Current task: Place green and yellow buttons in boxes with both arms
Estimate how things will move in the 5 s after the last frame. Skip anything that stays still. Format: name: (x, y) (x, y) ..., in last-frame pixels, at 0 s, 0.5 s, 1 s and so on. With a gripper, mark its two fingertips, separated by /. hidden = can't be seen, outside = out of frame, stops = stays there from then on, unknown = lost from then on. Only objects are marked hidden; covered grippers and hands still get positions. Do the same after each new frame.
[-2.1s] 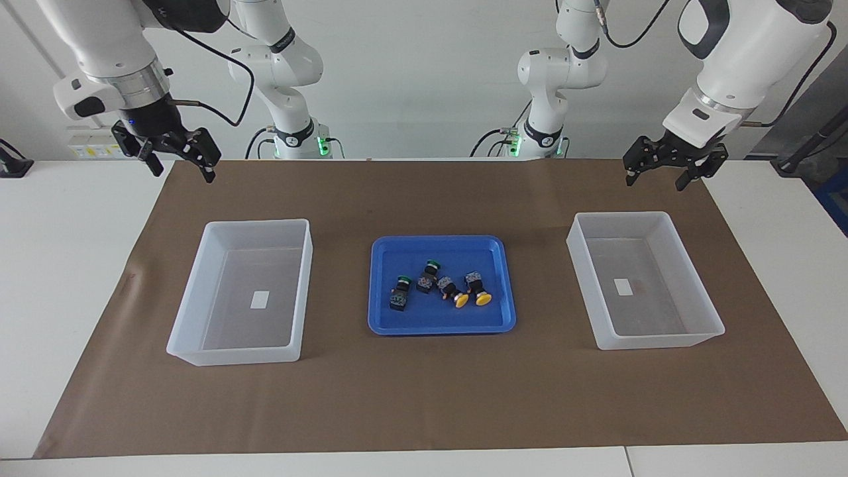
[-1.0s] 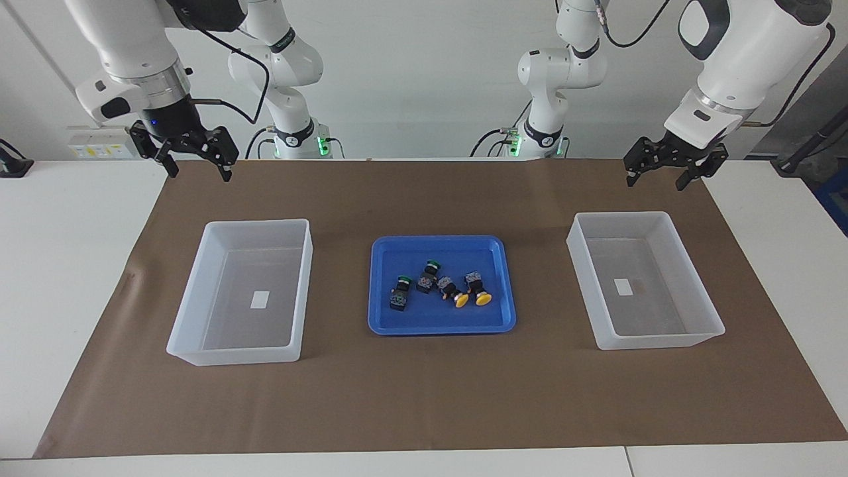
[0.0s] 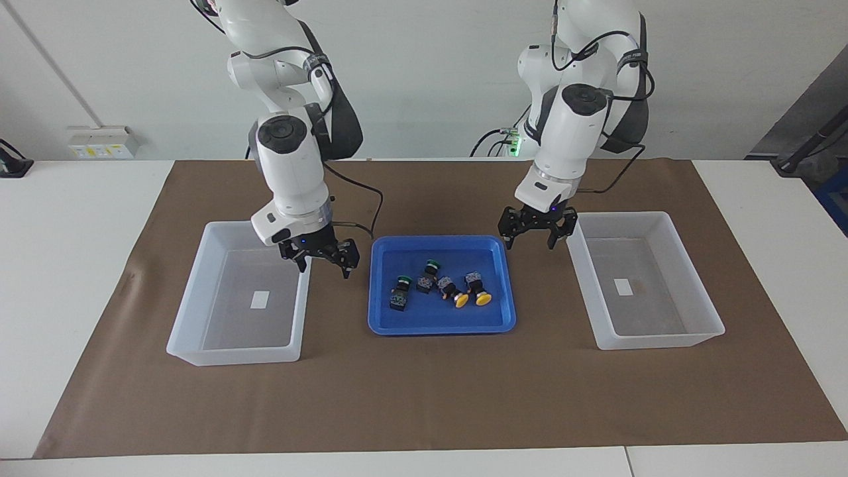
green push button: (399, 293) (399, 293) (399, 293) (399, 293) (399, 293) (397, 292) (368, 279) (293, 269) (249, 286) (247, 297) (249, 301)
yellow push button: (478, 289) (478, 289) (479, 289) (483, 288) (513, 279) (588, 273) (656, 283) (671, 299) (663, 307) (657, 309) (651, 315)
robot's left gripper: (511, 247)/(549, 247) (480, 262)/(515, 259) (464, 289)/(493, 284) (469, 293)/(484, 290) (500, 277)/(516, 275) (573, 276)/(591, 274) (650, 276)/(669, 277) (659, 300)/(678, 301) (650, 309)/(668, 310) (645, 307)/(685, 309) (640, 279)/(683, 280)
robot's right gripper: (305, 270)/(345, 275) (344, 280)/(381, 286) (368, 283)/(403, 290) (382, 286)/(411, 291) (383, 288)/(409, 293) (390, 292)/(405, 295) (378, 280)/(394, 284) (276, 259)/(295, 261) (241, 288)/(260, 289) (242, 295)/(259, 296) (231, 297)/(257, 298)

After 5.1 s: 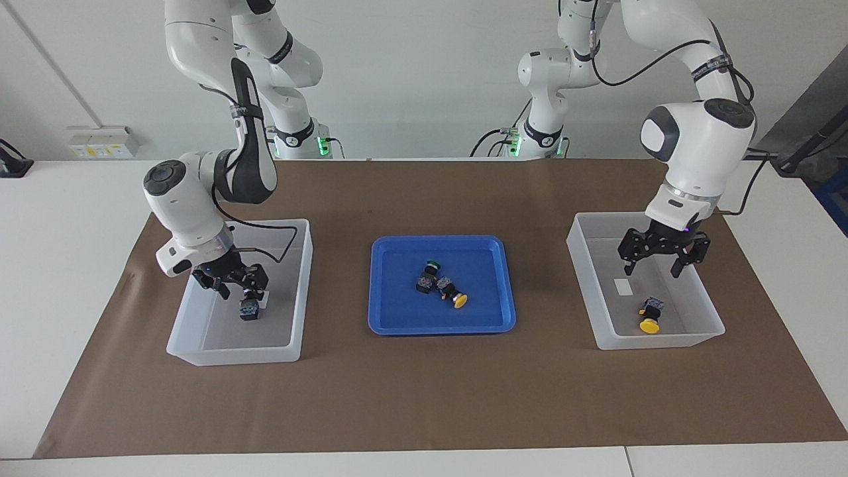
green push button: (428, 277) (428, 277) (428, 277) (428, 277) (428, 277) (428, 277) (428, 277) (428, 277) (428, 277) (423, 277) (361, 264)
yellow push button: (452, 291) (452, 291) (452, 291) (452, 291) (462, 287) (477, 281) (559, 272) (635, 283) (649, 289) (638, 299) (632, 305)
robot's left gripper: (632, 274)/(675, 275) (548, 267)/(587, 264) (478, 265)/(512, 256) (438, 292)/(466, 281) (439, 297)/(452, 292) (464, 284)/(479, 279) (549, 272)/(566, 269) (623, 280)/(642, 280) (646, 282)/(666, 286) (628, 296)/(646, 302) (620, 293)/(653, 306)
robot's right gripper: (229, 297)/(259, 298) (216, 286)/(257, 285) (242, 254)/(285, 253) (287, 243)/(329, 243) (292, 242)/(334, 242) (304, 240)/(345, 241) (375, 244)/(412, 247) (407, 267)/(442, 270) (408, 278)/(442, 279) (416, 280)/(433, 281) (363, 264)/(383, 266)

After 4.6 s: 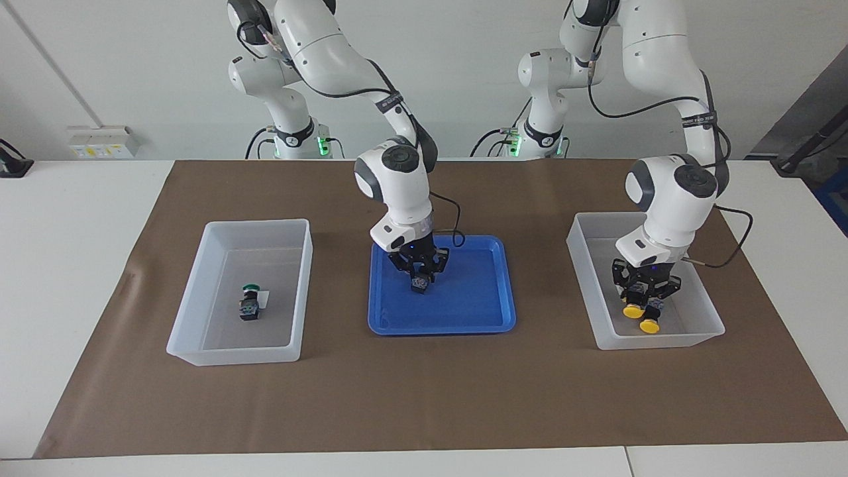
green push button: (421, 277) (345, 260) (255, 269) (262, 276) (266, 280) stops
robot's left gripper: (627, 298)/(645, 303) (618, 292)/(657, 306) (629, 274)/(673, 284) (597, 251)/(640, 254) (621, 203)/(666, 203) (635, 190)/(680, 190) (631, 185)/(675, 186) (627, 182)/(671, 182) stops
robot's right gripper: (414, 280)/(431, 281) (339, 259)/(359, 261) (248, 268)/(269, 267) (255, 278)/(274, 276) (253, 278)/(278, 276) (232, 272)/(273, 270) (205, 225)/(250, 227) (158, 179)/(205, 185) (145, 168)/(190, 175) (151, 168)/(197, 174) (159, 167)/(207, 173)

